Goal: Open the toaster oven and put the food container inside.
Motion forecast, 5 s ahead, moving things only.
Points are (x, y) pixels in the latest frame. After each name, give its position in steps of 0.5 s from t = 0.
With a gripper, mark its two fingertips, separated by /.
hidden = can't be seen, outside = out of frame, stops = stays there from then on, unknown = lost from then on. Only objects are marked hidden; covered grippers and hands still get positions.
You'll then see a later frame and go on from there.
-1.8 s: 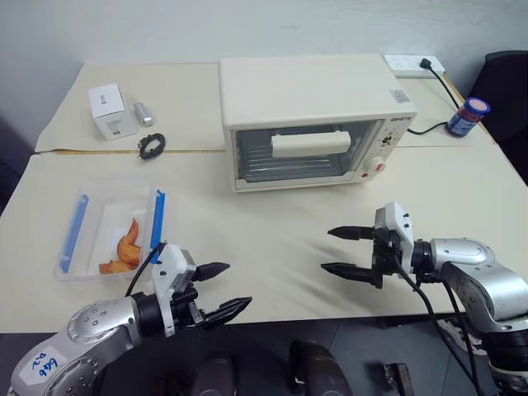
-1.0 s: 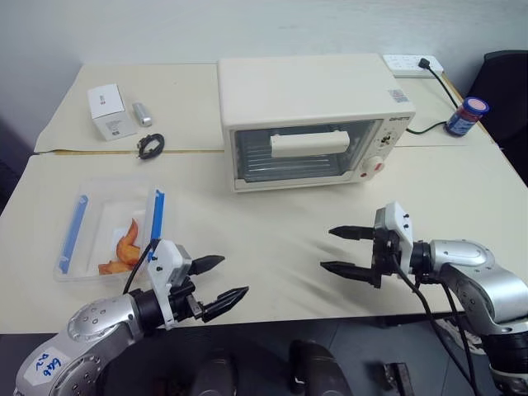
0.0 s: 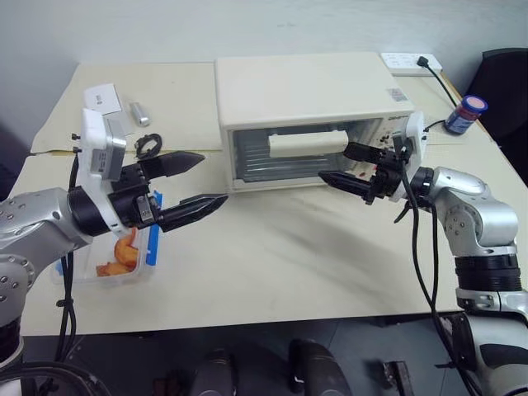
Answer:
glass toaster oven door with white handle: (301, 153) (304, 174) (310, 195) (311, 213) (304, 220) (301, 222) (303, 222) stops
clear food container with blue clips and chicken wings: (111, 233) (111, 233) (116, 230) (120, 229) (116, 230) (114, 232) (120, 231) (115, 233) (115, 241) (145, 253) (213, 217)
left gripper: (205, 157)/(229, 196) (233, 148)/(241, 163) (258, 174)/(260, 178) (270, 219)/(272, 222) (212, 206)/(232, 217) (123, 211)/(144, 222) (89, 253)/(94, 256) (95, 275)/(99, 278) (96, 281)/(99, 285) (105, 261)/(109, 270) (169, 206)/(170, 215)
right gripper: (340, 148)/(318, 174) (334, 183)/(315, 209) (347, 206)/(332, 236) (373, 202)/(361, 239) (351, 190)/(348, 230) (311, 189)/(320, 229) (305, 194)/(319, 234) (311, 190)/(322, 234) (316, 187)/(324, 232) (323, 186)/(330, 230) (348, 196)/(350, 239)

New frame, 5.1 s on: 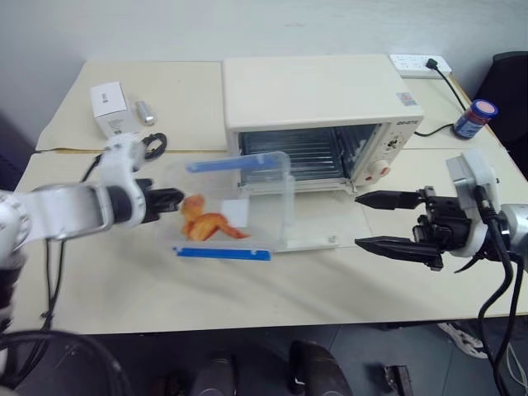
glass toaster oven door with white handle: (307, 220) (307, 220) (307, 220) (307, 220) (307, 220) (307, 220) (307, 220) (300, 219) (299, 219) (298, 219) (300, 185)
clear food container with blue clips and chicken wings: (227, 208) (277, 223) (278, 225) (278, 225) (278, 225) (300, 195) (309, 187) (302, 170) (296, 158) (291, 148) (293, 147)
left gripper: (183, 194)/(183, 202) (233, 197)/(233, 204) (238, 157)/(238, 164) (212, 197)/(214, 202) (216, 254)/(217, 259) (248, 230)/(249, 234) (259, 203)/(261, 207) (244, 194)/(245, 203) (227, 191)/(229, 207) (215, 186)/(216, 216) (200, 176)/(203, 212)
right gripper: (354, 199)/(354, 241) (365, 204)/(359, 246) (369, 197)/(361, 238) (358, 236)/(355, 256) (315, 274)/(315, 279) (308, 247)/(307, 251) (304, 224)/(303, 227) (311, 223)/(310, 226) (332, 243)/(331, 246) (351, 252)/(350, 255) (384, 208)/(376, 222)

